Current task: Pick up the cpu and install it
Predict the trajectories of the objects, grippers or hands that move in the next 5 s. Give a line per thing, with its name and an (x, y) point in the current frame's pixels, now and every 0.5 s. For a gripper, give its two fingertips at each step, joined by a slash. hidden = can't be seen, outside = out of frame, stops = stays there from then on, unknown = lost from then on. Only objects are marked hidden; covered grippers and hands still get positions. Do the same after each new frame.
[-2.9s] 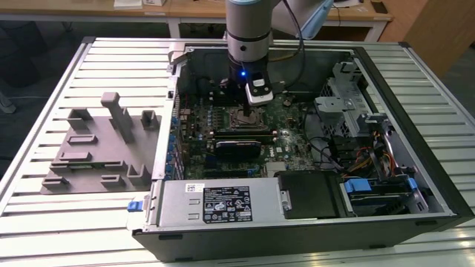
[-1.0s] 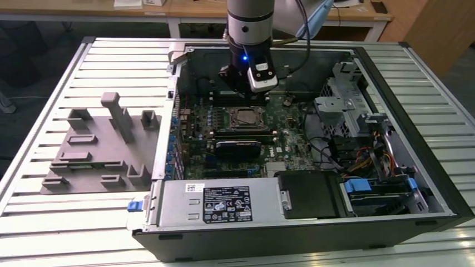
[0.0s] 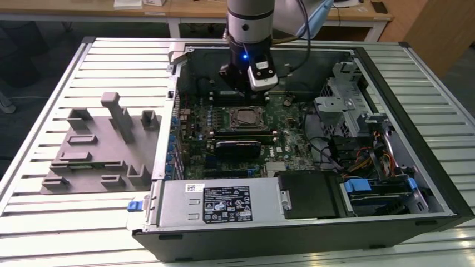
gripper: (249, 103)/(249, 103) (249, 101)/(249, 101) (249, 100)/(249, 100) (249, 101)/(249, 101) (250, 104)/(249, 104) (250, 108)/(250, 108) (250, 110)/(250, 110) (250, 111)/(250, 110) (251, 114)/(250, 114) (251, 116)/(250, 116) (250, 117)/(250, 117)

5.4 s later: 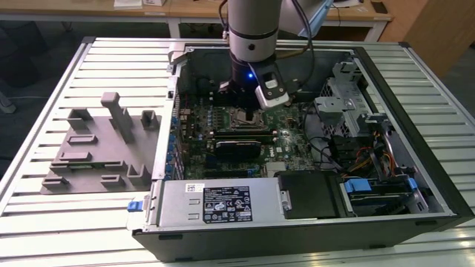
gripper: (250, 118)/(249, 118) (248, 119)/(248, 119) (244, 120)/(243, 120) (242, 123)/(242, 123) (241, 125)/(241, 125) (240, 127)/(240, 127) (239, 128)/(239, 128) (238, 128)/(238, 128) (236, 129)/(236, 129) (233, 128)/(233, 128) (231, 128)/(231, 128)

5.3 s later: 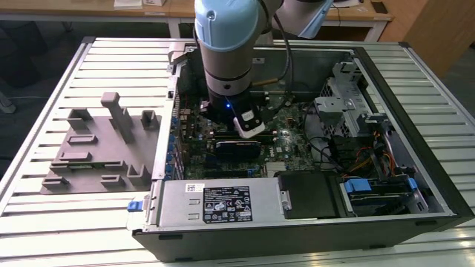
gripper: (231, 128)/(231, 128) (231, 128)/(230, 128) (230, 128)/(230, 128) (230, 127)/(229, 127) (230, 128)/(229, 128) (230, 128)/(229, 128) (230, 125)/(229, 125) (230, 121)/(230, 121) (230, 120)/(230, 120) (233, 120)/(233, 120) (238, 119)/(237, 119)

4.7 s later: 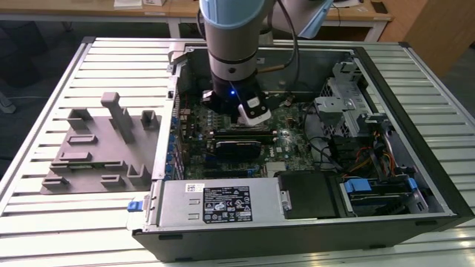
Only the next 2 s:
gripper: (235, 120)/(235, 120) (239, 118)/(239, 118) (243, 117)/(243, 117) (246, 116)/(246, 116) (249, 114)/(249, 114)

